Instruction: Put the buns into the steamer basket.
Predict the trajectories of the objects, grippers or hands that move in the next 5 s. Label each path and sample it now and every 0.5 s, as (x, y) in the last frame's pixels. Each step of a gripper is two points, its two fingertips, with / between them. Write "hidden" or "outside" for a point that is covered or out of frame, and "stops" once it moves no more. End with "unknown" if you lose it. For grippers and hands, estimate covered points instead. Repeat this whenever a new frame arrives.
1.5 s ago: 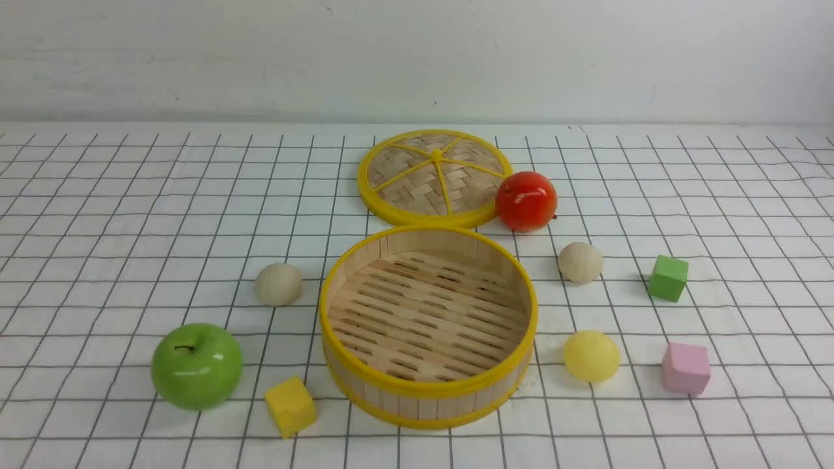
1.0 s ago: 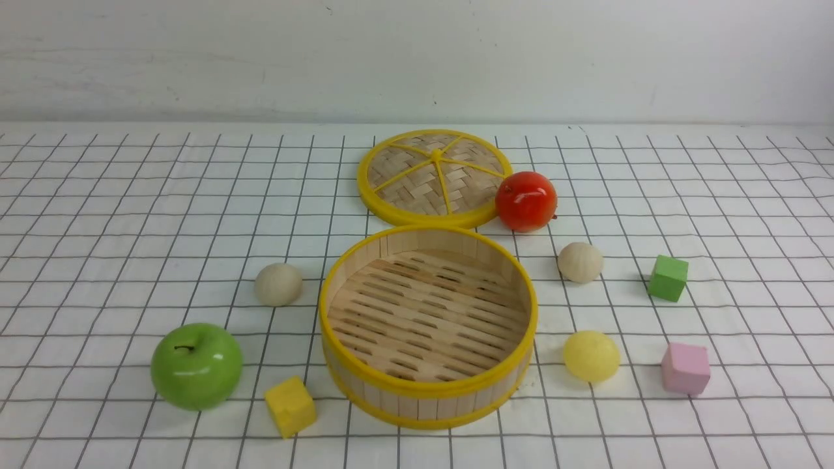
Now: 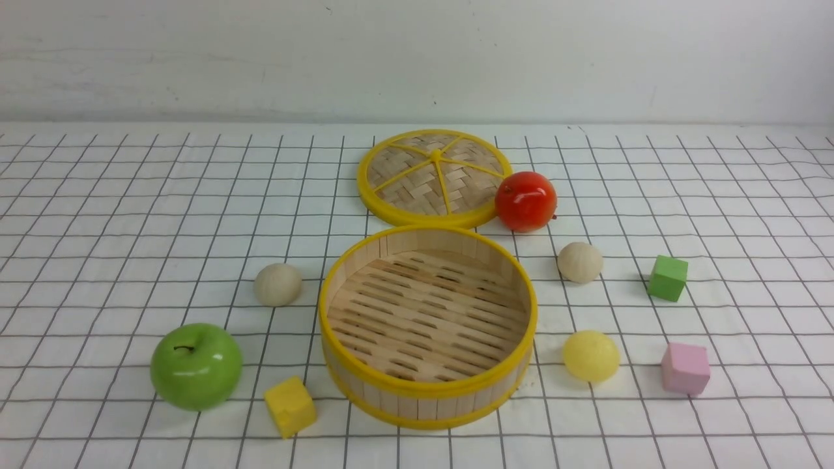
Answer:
white bun: (279, 284) (279, 284) (279, 284) (279, 284) (279, 284) (279, 284) (279, 285) (275, 284) (279, 271) (338, 289) (373, 298)
robot's left gripper: outside outside outside outside/(7, 235) (151, 241)/(180, 235) (248, 231)/(272, 230) (261, 258)/(285, 260) (268, 271)/(287, 273) (275, 219)/(275, 219) (366, 265)/(367, 264) (365, 279)/(377, 277)

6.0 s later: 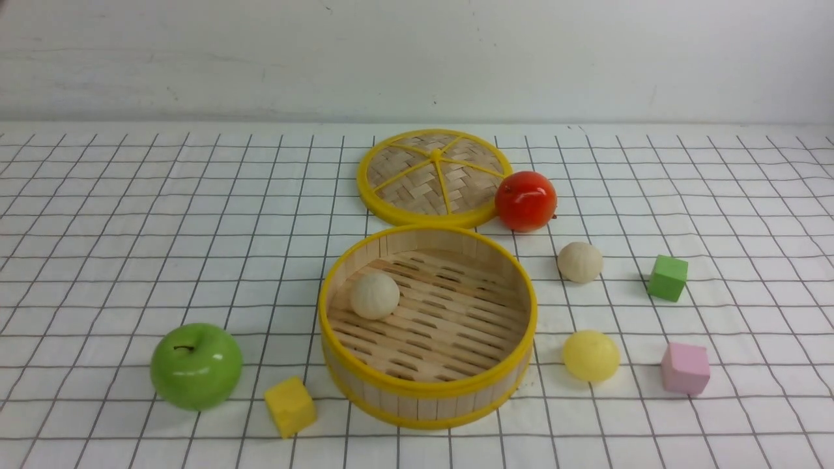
robot's right gripper: outside outside outside outside outside outside outside outside outside (794, 291)/(826, 298) (607, 322)/(632, 317)

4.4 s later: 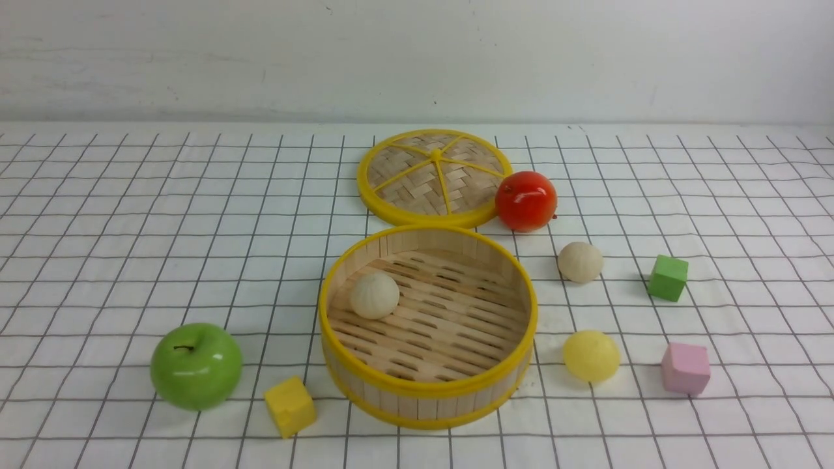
yellow bun: (590, 356) (590, 356) (590, 356) (592, 360) (602, 332) (503, 306) (439, 325) stops
white bun: (580, 262) (580, 262) (580, 262) (580, 262) (580, 262) hidden hidden (580, 262) (580, 262) (579, 263) (518, 226)
robot's right gripper: outside (620, 314)/(646, 309) (585, 336)/(609, 333) (583, 344)/(605, 342) (601, 324)/(602, 324) (527, 272)/(528, 272) (434, 316)/(445, 313) (523, 176)/(556, 177) (581, 243)/(605, 243) (577, 256)/(591, 256) (546, 206)/(548, 206)

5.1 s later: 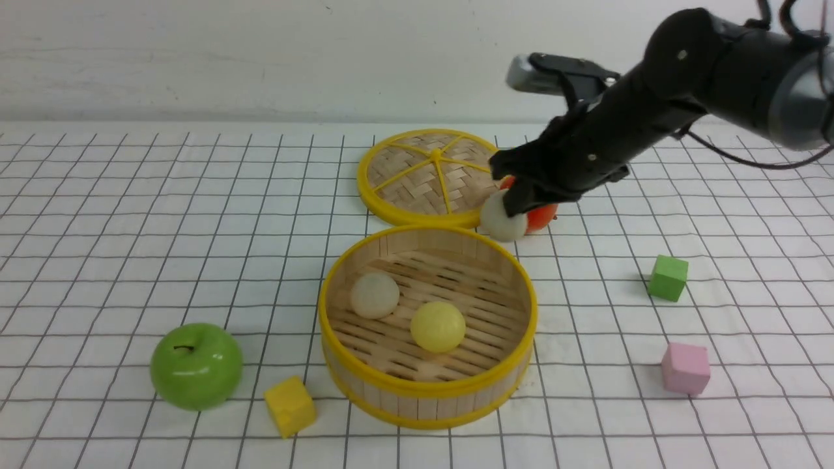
white bun: (503, 216) (465, 271) stops
robot's right gripper: (508, 207)/(510, 207) (462, 260)/(482, 260) (518, 147)/(578, 141) (703, 274)/(703, 274) (778, 359)/(778, 359) outside outside outside stops

